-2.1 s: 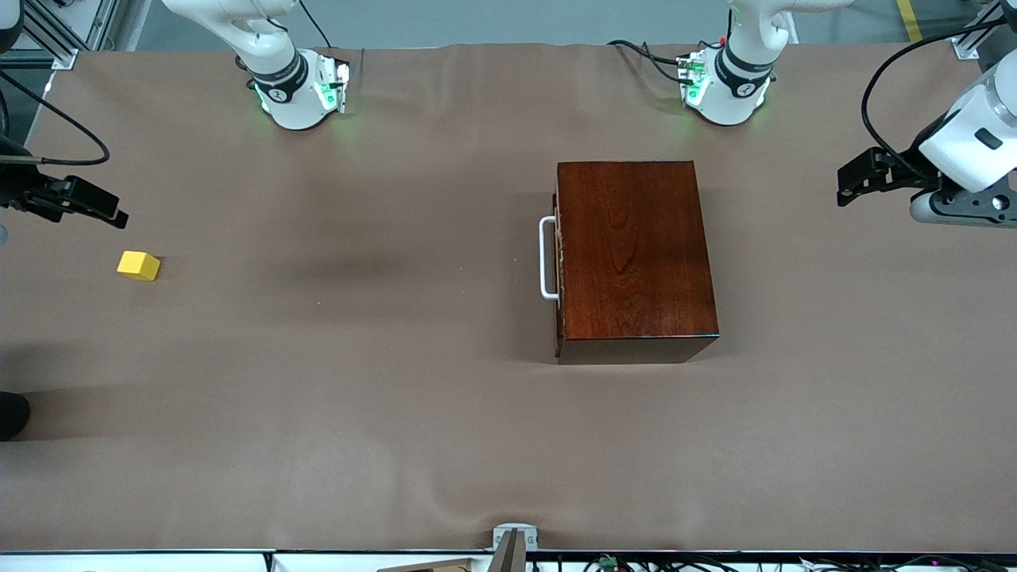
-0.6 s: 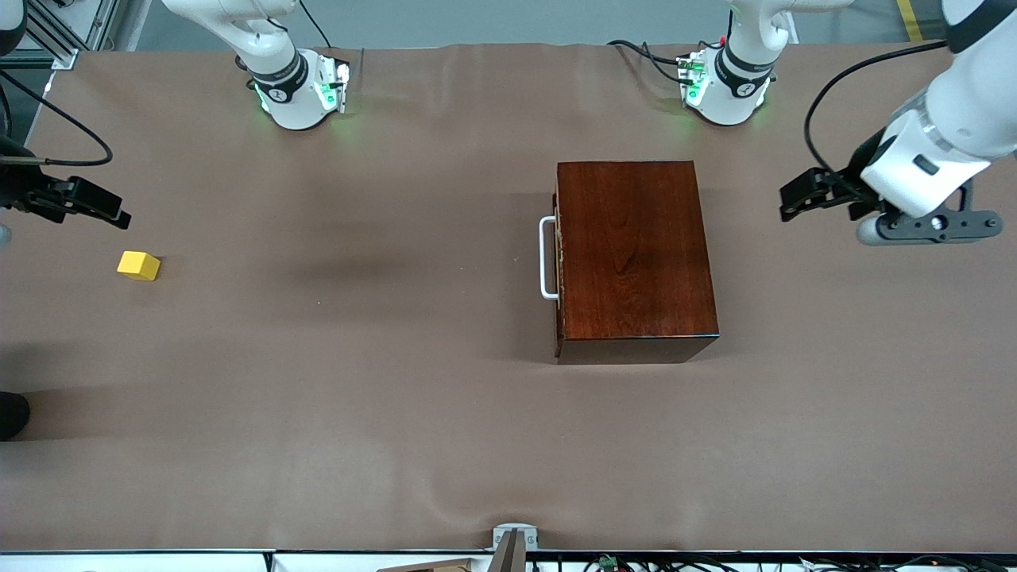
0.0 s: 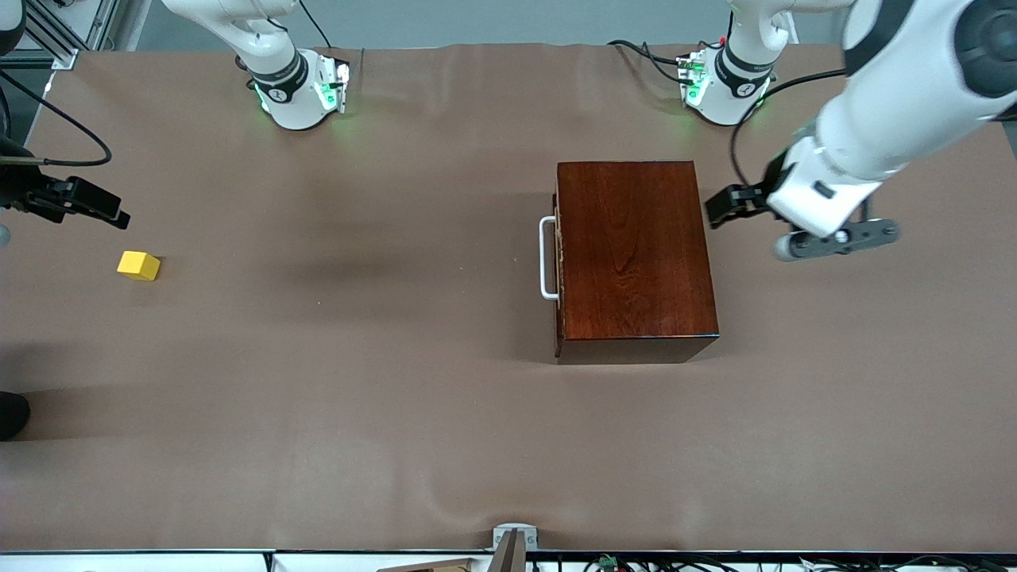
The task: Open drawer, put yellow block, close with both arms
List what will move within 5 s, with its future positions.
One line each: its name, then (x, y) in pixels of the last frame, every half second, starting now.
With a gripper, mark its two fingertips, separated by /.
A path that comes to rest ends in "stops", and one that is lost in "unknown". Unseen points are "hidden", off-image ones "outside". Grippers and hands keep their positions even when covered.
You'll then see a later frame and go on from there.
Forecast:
wooden drawer with white handle: (621, 259) (621, 259) (621, 259) (621, 259) (621, 259) (621, 259) (621, 259) (609, 259) (594, 260) (583, 261) (577, 261)
robot's left gripper: (712, 223)/(770, 214) (617, 243)/(670, 227) (544, 255)/(595, 239) (488, 260)/(536, 249) (496, 251)/(541, 247) (503, 252)/(547, 249) (502, 257)/(544, 252) (483, 260)/(525, 253) (474, 261)/(517, 253) (459, 260)/(502, 253) (456, 260)/(500, 254)
robot's right gripper: (65, 217)/(125, 223) (65, 217)/(125, 223) (65, 217)/(124, 223) (65, 217)/(124, 223) (65, 218)/(124, 223) (65, 218)/(125, 223) (66, 218)/(125, 223) (68, 219)/(127, 224) (66, 228)/(124, 232) (29, 228)/(88, 231) outside

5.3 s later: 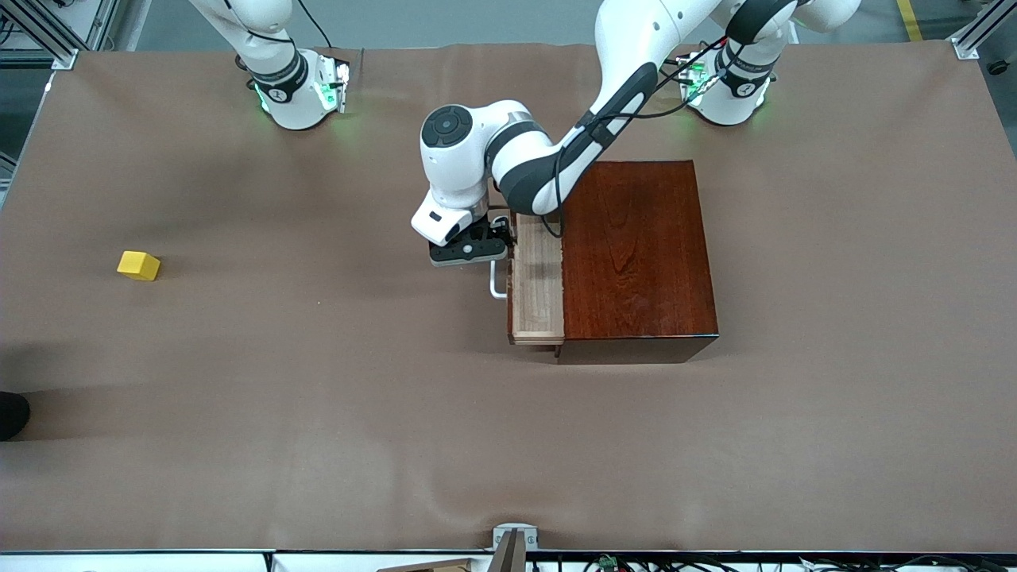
yellow block: (138, 265) (138, 265) (138, 265) (140, 265) (134, 265) (69, 250) (37, 242) (145, 254) (346, 246) (508, 258) (513, 291)
wooden drawer with white handle: (574, 261) (547, 261) (529, 261) stops
robot's left gripper: (450, 259)/(494, 254) (424, 255)/(468, 253) (405, 250)/(451, 251) (397, 261)/(445, 261) (398, 276)/(448, 273) (606, 427)/(642, 394) (728, 472)/(758, 434) (786, 476)/(816, 437) (897, 417)/(936, 378) (896, 356)/(952, 327) (846, 281)/(912, 267)
robot's right gripper: outside outside/(38, 214) (68, 251)/(108, 252) (104, 268)/(140, 271) (131, 272)/(155, 273) (113, 269)/(133, 269) outside/(26, 242) (137, 270)/(171, 264) (393, 244)/(427, 243) (494, 271)/(523, 268) (500, 303)/(527, 301)

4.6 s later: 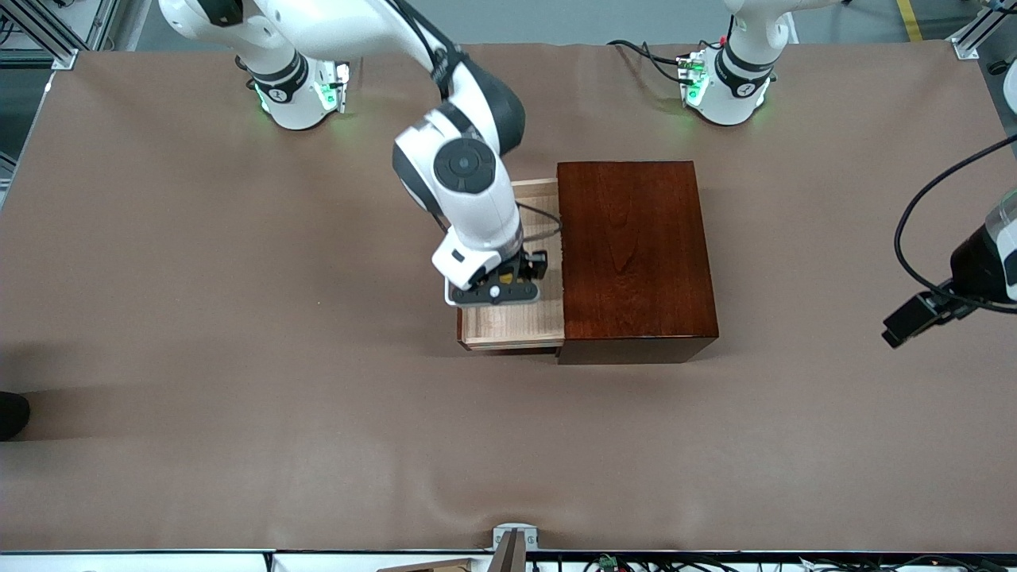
yellow block: (510, 278) (513, 295) stops
robot's left gripper: (892, 342)/(952, 316) (839, 263)/(908, 255) (867, 218)/(940, 219) (879, 182)/(951, 185) (872, 182)/(942, 185) (797, 206)/(860, 196) (634, 246)/(685, 223) (525, 257)/(560, 221) (443, 255)/(456, 213) (443, 267)/(441, 226) (447, 279)/(446, 240)
robot's right gripper: (497, 284)/(526, 282) (499, 305)/(526, 303) (499, 297)/(542, 296) (415, 247)/(470, 246) (199, 241)/(261, 238) (91, 226)/(154, 228) (63, 228)/(126, 229) stops

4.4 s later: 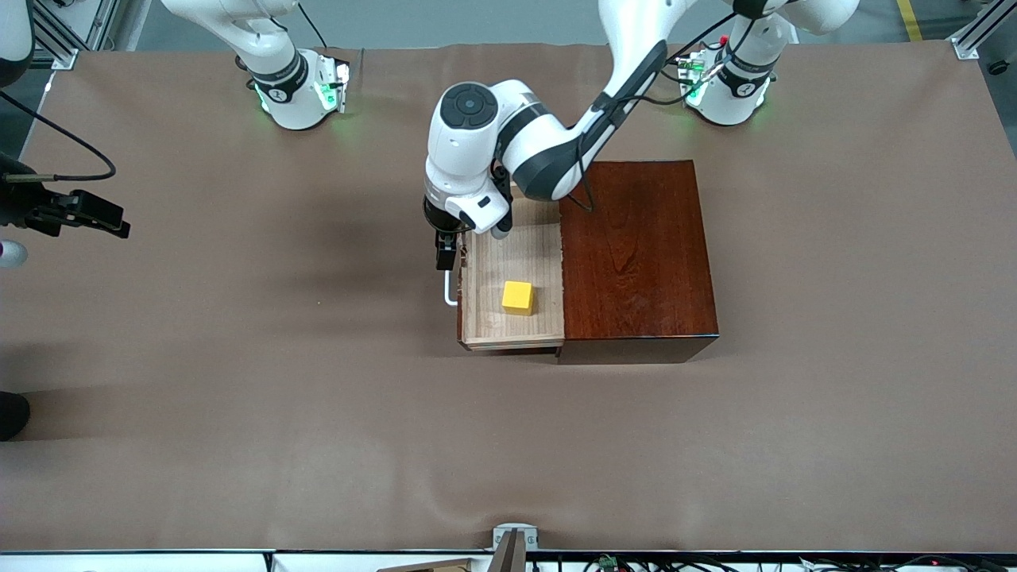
yellow block: (518, 297) (520, 297) (521, 297) (523, 297) (549, 295) hidden hidden hidden hidden hidden hidden
wooden drawer with white handle: (526, 264) (528, 264) (529, 264) (531, 264) (558, 263) (582, 261) (607, 260) (621, 259) stops
robot's left gripper: (440, 265)/(440, 224) (447, 279)/(446, 239) (448, 280)/(449, 241) (456, 280)/(458, 241) (484, 285)/(483, 244) (505, 284)/(504, 242) (549, 286)/(542, 244) (556, 285)/(549, 242) (567, 267)/(563, 218) (706, 329)/(702, 273) (871, 340)/(873, 281)

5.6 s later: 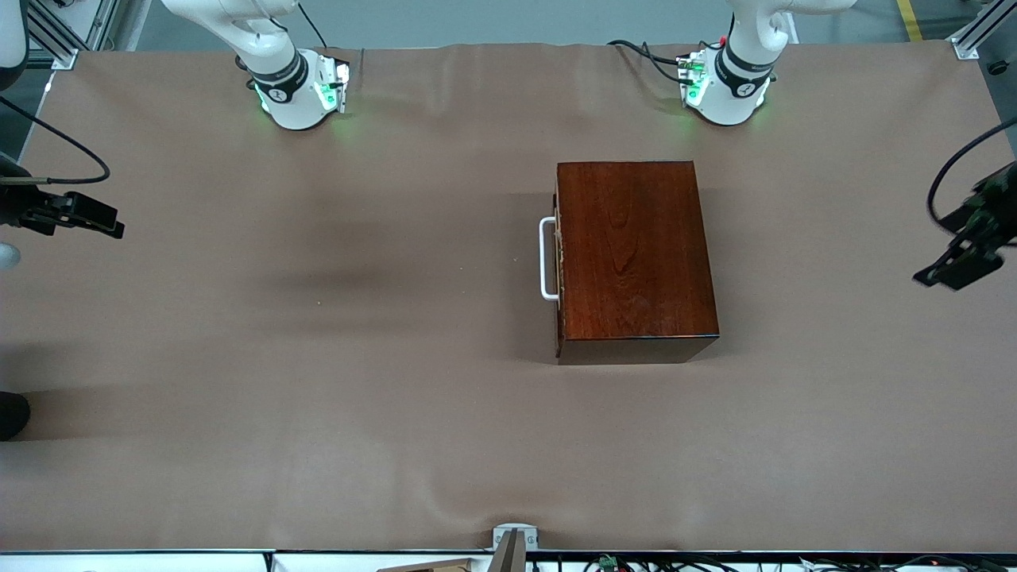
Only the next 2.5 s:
robot's left gripper: (920, 282)/(943, 230) (912, 235)/(960, 203) (886, 213)/(952, 205) (882, 206)/(952, 210) (883, 210)/(955, 211) (875, 209)/(945, 210)

